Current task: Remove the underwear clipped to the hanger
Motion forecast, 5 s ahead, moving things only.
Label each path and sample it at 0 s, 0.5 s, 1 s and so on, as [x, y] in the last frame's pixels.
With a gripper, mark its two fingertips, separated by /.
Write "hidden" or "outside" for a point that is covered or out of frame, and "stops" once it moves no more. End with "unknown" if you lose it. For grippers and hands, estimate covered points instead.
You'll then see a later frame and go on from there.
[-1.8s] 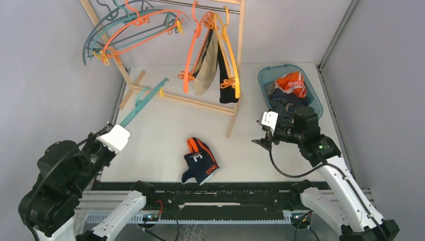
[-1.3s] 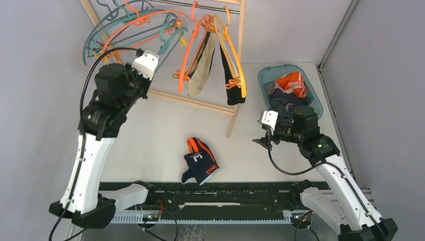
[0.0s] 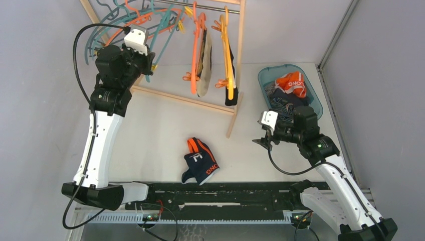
navy underwear with orange trim: [200, 162] [200, 162] [200, 162] [200, 162] [200, 162] [200, 162] [200, 162] [200, 162] [200, 161] [204, 156] [215, 147]
robot's left gripper: [153, 53]/[153, 53] [156, 52]/[156, 52] [157, 54]/[157, 54] [156, 51]/[157, 52] [150, 53]/[159, 56] [129, 61]/[153, 71] [149, 108]/[164, 125] [184, 145]/[184, 165] [196, 161]/[193, 173] [200, 159]/[200, 159] [218, 131]/[218, 131]
robot's right gripper: [253, 139]/[258, 122] [253, 139]/[258, 122] [253, 139]/[258, 122] [253, 139]/[258, 122] [253, 139]/[258, 122] [253, 139]/[258, 121] [253, 132]/[262, 114] [257, 126]/[269, 109] [257, 127]/[268, 110] [251, 133]/[259, 114] [235, 147]/[236, 128]

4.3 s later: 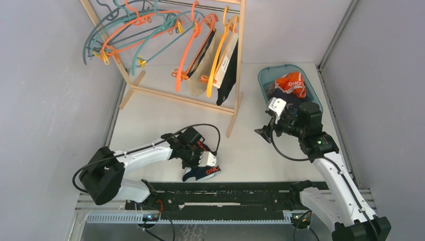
navy underwear with orange trim: [201, 160] [211, 151] [222, 142] [237, 133] [282, 87] [282, 78] [270, 83] [267, 83] [267, 83] [268, 83] [277, 84]
robot's left gripper: [197, 166]/[197, 166] [212, 137]/[212, 137] [224, 130]/[224, 130] [227, 128]/[227, 138] [207, 119]/[208, 144] [180, 100]/[191, 124] [157, 81]/[178, 98] [139, 56]/[163, 69] [146, 54]/[169, 67] stops
robot's right gripper: [255, 129]/[265, 111] [241, 142]/[245, 123] [228, 147]/[228, 131] [240, 128]/[240, 127] [287, 85]/[288, 84] [286, 70]/[287, 70] [272, 81]/[287, 77] [265, 87]/[281, 78] [262, 89]/[277, 81] [270, 86]/[275, 84] [292, 89]/[292, 89]

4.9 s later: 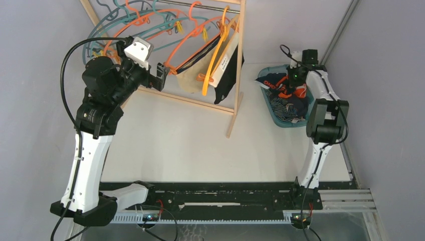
beige underwear with dark waistband: [201, 65] [201, 65] [201, 65] [201, 65] [202, 63] [203, 63] [203, 61] [203, 61] [201, 59] [199, 56] [197, 53]
robot's left gripper: [145, 53]/[169, 67] [160, 58]/[179, 68] [170, 56]/[181, 62] [177, 53]/[181, 55] [182, 52]/[183, 53] [183, 53]/[184, 54] [182, 48]/[183, 49] [184, 47]/[185, 48] [180, 50]/[181, 51] [175, 51]/[176, 52] [173, 48]/[175, 48]
robot's right gripper: [288, 86]/[289, 86] [282, 91]/[292, 88] [273, 91]/[286, 85] [267, 105]/[279, 99] [268, 106]/[279, 100] [268, 106]/[280, 100] [270, 105]/[281, 101] stops

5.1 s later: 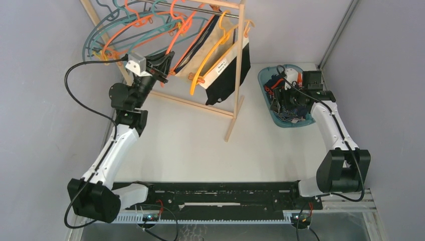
orange clip hanger: [181, 40] [167, 65] [164, 104] [190, 125] [211, 135] [216, 136] [217, 137] [217, 135] [217, 132] stops
beige underwear with dark waistband: [197, 53] [170, 85] [163, 128] [185, 147] [205, 152] [212, 152] stops
robot's left gripper: [171, 50]/[172, 51] [152, 79]/[154, 80] [151, 113]/[152, 114] [169, 133]/[170, 135] [185, 132]/[185, 133] [187, 131]/[187, 132] [188, 130]/[188, 132] [189, 129]/[189, 131] [189, 125]/[189, 127] [190, 120]/[190, 121] [190, 118]/[190, 120]
robot's right gripper: [271, 108]/[282, 103] [268, 107]/[278, 101] [257, 110]/[265, 101] [249, 118]/[254, 108] [252, 123]/[256, 112] [253, 135]/[253, 126] [251, 138]/[250, 133] stops

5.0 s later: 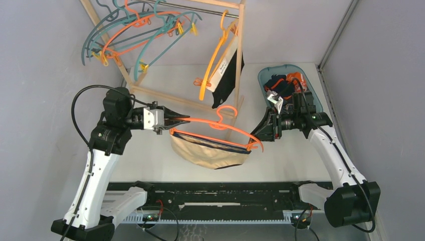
beige underwear with dark waistband: [210, 150] [212, 148] [213, 147] [214, 150] [211, 148] [166, 152] [168, 152] [173, 152] [187, 151] [183, 152] [180, 153]
robot's right gripper: [250, 138]/[249, 136] [252, 134]/[251, 131] [251, 130]/[251, 128] [249, 132]/[248, 130] [252, 130]/[252, 128] [253, 124]/[254, 122] [249, 126]/[250, 124] [247, 129]/[247, 127] [246, 131]/[246, 129] [246, 132]/[246, 131] [251, 130]/[251, 123]

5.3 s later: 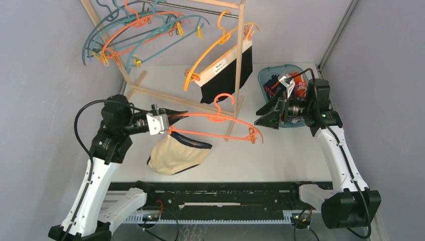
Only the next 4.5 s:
orange clip hanger: [216, 123] [218, 123] [220, 124] [222, 124] [230, 124] [230, 135] [229, 138] [229, 138] [229, 138] [230, 135]
beige underwear with dark waistband: [178, 153] [179, 152] [181, 152] [182, 152] [186, 152] [186, 156] stops
robot's left gripper: [188, 113]/[189, 114] [191, 114]/[191, 115] [193, 115]/[193, 116] [193, 115]/[194, 119] [185, 110]/[192, 129] [185, 110]/[192, 122] [195, 128]/[199, 138] [197, 136]/[198, 142] stops
robot's right gripper: [255, 121]/[256, 112] [252, 126]/[253, 112] [239, 128]/[239, 121] [240, 123]/[240, 122] [252, 123]/[252, 122] [254, 133]/[254, 132] [252, 134]/[252, 132] [252, 135]/[252, 134] [252, 134]/[252, 133] [252, 129]/[252, 128]

